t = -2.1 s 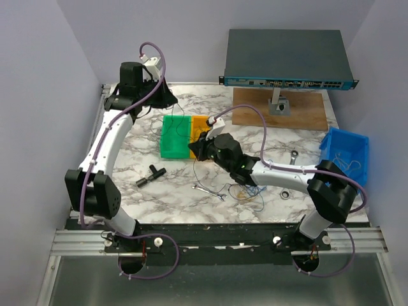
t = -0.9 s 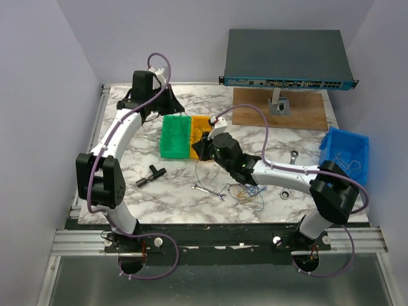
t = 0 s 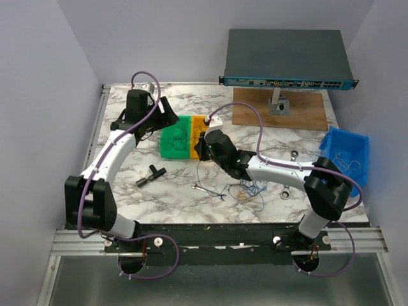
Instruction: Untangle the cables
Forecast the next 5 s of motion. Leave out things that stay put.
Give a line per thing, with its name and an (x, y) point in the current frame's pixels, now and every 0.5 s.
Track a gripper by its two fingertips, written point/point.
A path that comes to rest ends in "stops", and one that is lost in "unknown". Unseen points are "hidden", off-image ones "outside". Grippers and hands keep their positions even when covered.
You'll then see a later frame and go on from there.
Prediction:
thin blue cable: (253, 189) (253, 187) (252, 187) (246, 188) (246, 185) (248, 178) (249, 183) (246, 188) stops
thin yellow cable: (242, 194) (242, 194) (241, 193) (235, 189) (237, 185) (255, 177) (256, 175) (253, 178) (252, 180) (252, 181) (251, 183)
thin dark purple cable: (251, 185) (253, 182) (251, 183) (242, 184) (242, 181) (250, 177) (250, 176) (251, 181) (251, 183) stops
robot's left gripper: (163, 124)/(178, 118) (172, 148)/(184, 147) (198, 160)/(198, 160) (191, 143)/(191, 143) (186, 138)/(186, 138) (171, 133)/(171, 133) (168, 125)/(168, 125) (168, 135)/(174, 134) (172, 132)/(190, 131) (204, 174)/(219, 167) (220, 175)/(234, 164)
robot's right gripper: (196, 147)/(196, 147) (186, 138)/(187, 138) (178, 142)/(191, 139) (214, 171)/(231, 165) (230, 176)/(233, 175) (267, 163)/(268, 164) (270, 161)/(270, 161) (255, 161)/(256, 161) (252, 163)/(253, 163) (252, 165)/(253, 165) (246, 167)/(264, 168)

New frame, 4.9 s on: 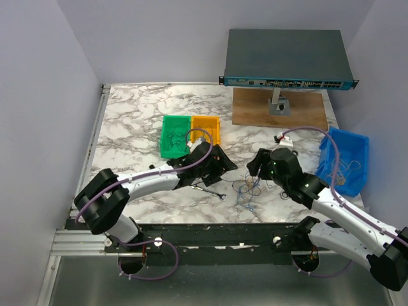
thin black cable: (193, 149) (193, 149) (192, 149) (191, 148) (190, 148) (190, 147) (187, 143) (186, 144) (184, 143) (182, 141) (178, 138)
thin blue cable: (246, 189) (246, 191) (245, 191) (237, 182) (233, 178) (243, 182) (246, 179) (258, 181) (253, 185) (250, 189) (258, 192)
thin yellow cable: (252, 182) (246, 186) (244, 187) (244, 183) (244, 181) (253, 179) (237, 167) (244, 171) (228, 170) (218, 170) (217, 172)
thin dark purple cable: (251, 185) (250, 187) (246, 188) (239, 180) (236, 177) (249, 178) (242, 174) (251, 180) (236, 178) (228, 179) (238, 186)
robot's left gripper: (221, 178)/(235, 167) (197, 167)/(214, 155) (191, 171)/(209, 165) (204, 178)/(216, 169) (214, 174)/(215, 171) (199, 153)/(199, 153) (172, 136)/(172, 136) (160, 137)/(160, 137) (168, 137)/(168, 137) (169, 131)/(169, 131) (166, 119)/(166, 119)
robot's right gripper: (248, 164)/(261, 166) (244, 173)/(265, 175) (247, 178)/(248, 178) (238, 164)/(239, 164) (238, 163)/(238, 163) (258, 168)/(261, 169) (283, 174)/(283, 174) (312, 174)/(313, 174) (264, 158)/(284, 164) (210, 175)/(227, 167) (225, 179)/(229, 178)

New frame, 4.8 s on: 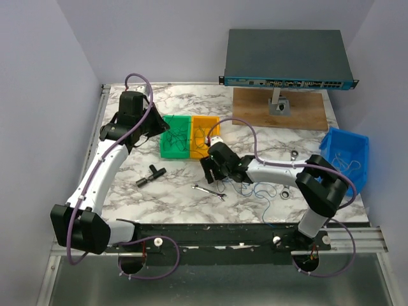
thin black cable: (180, 139) (176, 137) (174, 135) (173, 133) (174, 135) stops
thin blue cable: (252, 190) (264, 195) (273, 199) (270, 195) (270, 194) (270, 194) (270, 194) (271, 193) (268, 192) (247, 190) (234, 189)
thin yellow cable: (217, 172) hidden hidden hidden hidden hidden hidden hidden hidden (228, 168) (228, 168)
thin dark purple cable: (229, 182) (249, 190) (262, 195) (257, 183) (256, 181) (256, 181) (256, 181) (256, 182) (253, 179) (236, 180) (226, 180)
robot's left gripper: (169, 126)/(169, 126) (163, 118)/(163, 118) (165, 119)/(165, 119) (161, 106)/(161, 106) (159, 107)/(159, 107) (173, 141)/(173, 141) (175, 135)/(175, 135) (169, 138)/(180, 138) (175, 141)/(192, 142) (194, 163)/(207, 166) (210, 166)/(220, 171)
robot's right gripper: (207, 176)/(221, 169) (253, 176)/(256, 176) (266, 169)/(270, 171) (257, 162)/(276, 169) (255, 159)/(274, 165) (254, 158)/(273, 164) (253, 159)/(272, 165) (254, 163)/(275, 170) (259, 176)/(268, 180) (230, 172)/(232, 172) (235, 173)/(251, 175)

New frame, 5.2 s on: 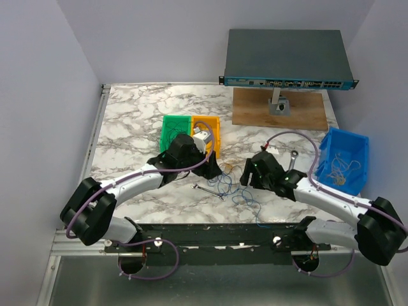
thin blue cable: (234, 189) (234, 189) (234, 189) (234, 189) (232, 187) (228, 182) (243, 149) (235, 144) (236, 145) (269, 150) (259, 151)
thin yellow cable: (228, 168) (228, 168) (228, 168) (228, 168) (227, 168) (227, 168) (237, 167) (242, 172) stops
thin dark purple cable: (227, 180) (227, 180) (227, 180) (227, 180) (226, 180) (225, 180) (240, 177) (232, 169) (238, 176) (247, 170) (241, 176)
robot's left gripper: (211, 166)/(222, 172) (211, 165)/(221, 171) (209, 163)/(218, 171) (208, 163)/(218, 170) (207, 162)/(218, 169) (207, 162)/(217, 169) (209, 165)/(218, 174) (211, 164)/(220, 174) (223, 170)/(223, 170) (202, 154)/(202, 154) (194, 156)/(194, 156)
robot's right gripper: (241, 179)/(257, 182) (242, 185)/(256, 187) (243, 186)/(265, 192) (242, 187)/(259, 203) (248, 192)/(258, 204) (252, 186)/(252, 186) (256, 144)/(256, 144) (250, 132)/(251, 132) (244, 133)/(244, 133) (301, 151)/(301, 152) (280, 147)/(281, 147)

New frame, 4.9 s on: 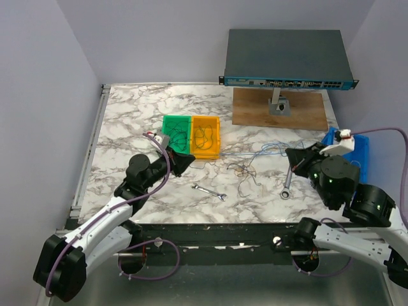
thin blue cable: (265, 150) (230, 155) (226, 159) (226, 158) (224, 154) (224, 161) (225, 167) (227, 167) (226, 164) (224, 165) (213, 140)
thin yellow cable: (241, 171) (246, 173) (248, 174) (238, 176) (226, 175) (221, 180) (221, 182) (221, 182) (218, 181) (217, 182) (221, 179)
thin dark purple cable: (242, 175) (236, 180) (227, 180) (225, 180) (222, 176) (223, 183) (216, 180) (215, 181) (214, 179) (215, 177) (226, 162)
robot's left gripper: (194, 156)/(194, 156) (206, 157)/(216, 168) (218, 152)/(227, 164) (229, 154)/(229, 154) (230, 148)/(230, 148) (229, 155)/(229, 155) (231, 157)/(231, 157) (231, 157)/(231, 157) (231, 153)/(231, 153) (232, 152)/(232, 152) (218, 134)/(218, 134)
robot's right gripper: (289, 149)/(289, 149) (242, 143)/(242, 143) (232, 141)/(232, 141) (225, 152)/(242, 146) (237, 174)/(251, 168) (238, 168)/(250, 164) (218, 179)/(228, 171) (221, 172)/(223, 170) (221, 179)/(227, 172) (217, 180)/(225, 170) (235, 164)/(236, 164)

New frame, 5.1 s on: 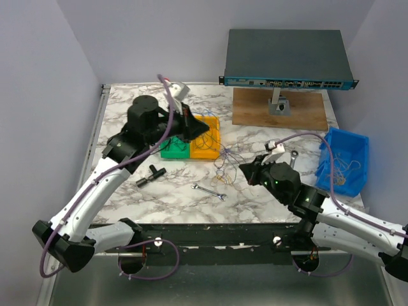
thin blue cable: (212, 135) (160, 123) (149, 123) (168, 129) (184, 134) (195, 115) (203, 110) (208, 127) (218, 135) (210, 131) (207, 134)
thin yellow cable: (222, 178) (168, 150) (165, 182) (164, 191) stops
thin dark purple cable: (228, 159) (245, 164) (274, 185) (284, 194) stops
robot's left gripper: (210, 127)/(210, 127) (154, 118)/(154, 118) (140, 115)/(140, 115) (172, 120)/(172, 120) (190, 118)/(190, 118) (204, 92)/(204, 92) (202, 98)/(202, 98) (217, 127)/(217, 127) (228, 138)/(228, 138) (208, 129)/(208, 129) (203, 140)/(203, 140)
robot's right gripper: (242, 164)/(242, 164) (289, 180)/(289, 180) (286, 172)/(295, 180) (245, 163)/(264, 162) (240, 157)/(258, 155) (246, 152)/(265, 149) (249, 151)/(268, 148) (253, 151)/(271, 149) stops

